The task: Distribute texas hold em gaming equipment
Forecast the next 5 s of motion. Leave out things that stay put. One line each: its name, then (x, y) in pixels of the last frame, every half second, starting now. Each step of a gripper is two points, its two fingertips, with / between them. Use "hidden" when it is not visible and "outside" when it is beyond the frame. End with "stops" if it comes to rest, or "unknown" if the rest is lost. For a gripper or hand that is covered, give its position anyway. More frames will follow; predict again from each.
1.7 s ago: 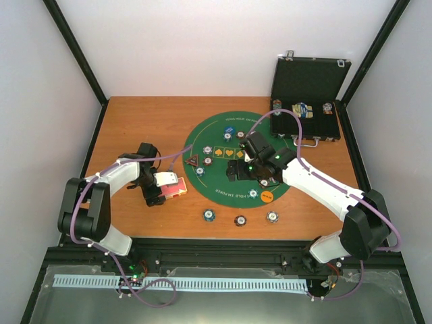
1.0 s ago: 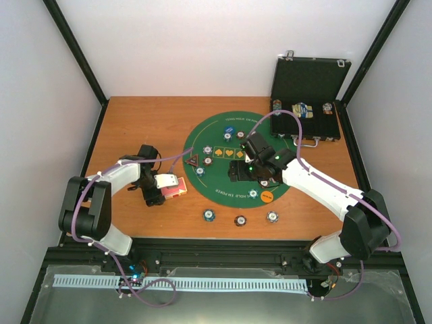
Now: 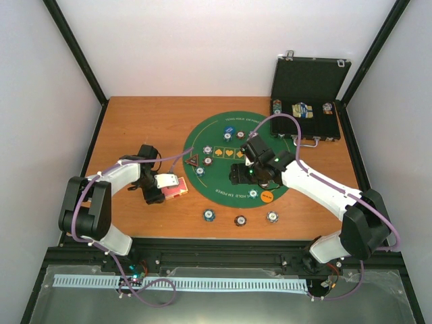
robot's left gripper: (158, 188)/(162, 202) (158, 186)/(162, 200) (159, 179)/(163, 194) (168, 179)/(171, 196) (168, 177)/(171, 194) (168, 178)/(170, 195) (167, 178)/(170, 195) (175, 169)/(179, 197) (176, 176)/(179, 202) (173, 179)/(176, 197) (173, 179)/(176, 198)
robot's right gripper: (230, 177)/(249, 177) (229, 178)/(249, 179) (217, 176)/(235, 178) (195, 176)/(208, 180) (188, 176)/(197, 181) (180, 177)/(189, 182) (178, 180)/(179, 180) (182, 186)/(183, 187) (177, 184)/(178, 186) (173, 185)/(174, 186) (174, 185)/(175, 186)

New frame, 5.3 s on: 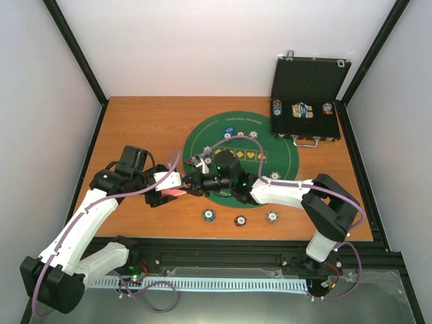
robot's left gripper: (173, 177)/(176, 199) (172, 180)/(176, 203) (172, 183)/(175, 203) (172, 185)/(175, 202) (169, 183)/(172, 201) (168, 184)/(171, 202) (168, 184)/(171, 202) (168, 187)/(170, 205) stops
robot's right gripper: (174, 186)/(176, 187) (175, 188)/(177, 189) (174, 190)/(175, 191) (172, 191)/(173, 192) (171, 190)/(172, 191) (171, 192)/(172, 192) (171, 191)/(175, 193) (169, 193)/(178, 195) (168, 192)/(178, 196) (174, 192)/(183, 195) (177, 192)/(185, 194)

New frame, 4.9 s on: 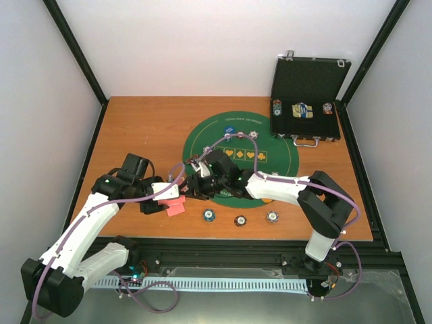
red-backed playing card: (173, 194) (173, 193) (173, 193) (175, 190) (188, 161) (192, 148) (189, 147) stops
robot's right gripper: (176, 192)/(184, 194) (179, 191)/(184, 193) (178, 193)/(183, 195) (182, 190)/(182, 190) (204, 154)/(204, 155) (192, 143)/(192, 143) (194, 144)/(199, 147) (195, 128)/(207, 131) (202, 177)/(213, 180) (182, 188)/(192, 191) (167, 192)/(177, 195)

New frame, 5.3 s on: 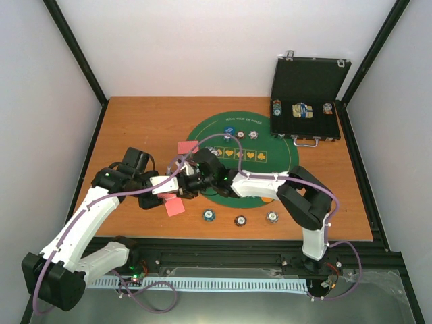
red-backed playing card: hidden hidden hidden hidden hidden hidden hidden hidden (170, 192) (176, 188) (194, 175)
robot's right gripper: (159, 191)/(168, 194) (162, 193)/(170, 196) (172, 188)/(179, 192) (162, 194)/(170, 197) (168, 193)/(175, 196) (167, 193)/(175, 196) (163, 195)/(171, 197) (169, 193)/(176, 195) (174, 192)/(178, 193) (178, 191)/(178, 191) (202, 173)/(202, 174)

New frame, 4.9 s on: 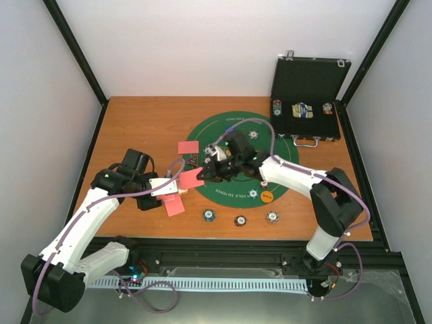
red-backed playing card: (190, 179) (220, 144) (227, 134) (235, 125) (238, 121) stops
robot's right gripper: (198, 177)/(198, 177) (227, 134)/(227, 134) (236, 117)/(236, 117) (241, 114)/(245, 117) (249, 119)/(258, 124) (216, 158)/(229, 162) (192, 187)/(202, 190) (171, 192)/(180, 194) (157, 195)/(165, 198) (160, 195)/(165, 198) (170, 193)/(175, 196)

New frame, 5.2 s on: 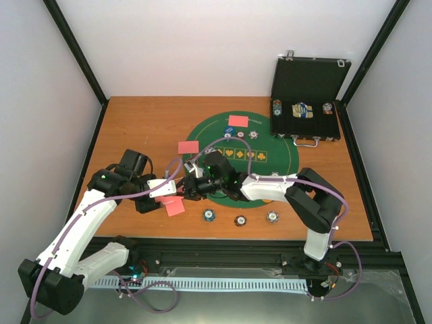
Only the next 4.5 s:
red-backed playing card: (171, 194) (182, 191) (209, 184) (236, 183) (247, 187) (247, 188) (247, 188) hidden hidden hidden
robot's right gripper: (171, 193)/(175, 196) (175, 193)/(176, 193) (208, 184)/(208, 184) (245, 183)/(245, 183) (250, 182)/(256, 184) (247, 168)/(260, 172) (193, 188)/(204, 191) (164, 197)/(174, 199) (154, 200)/(163, 203) (161, 196)/(166, 199)

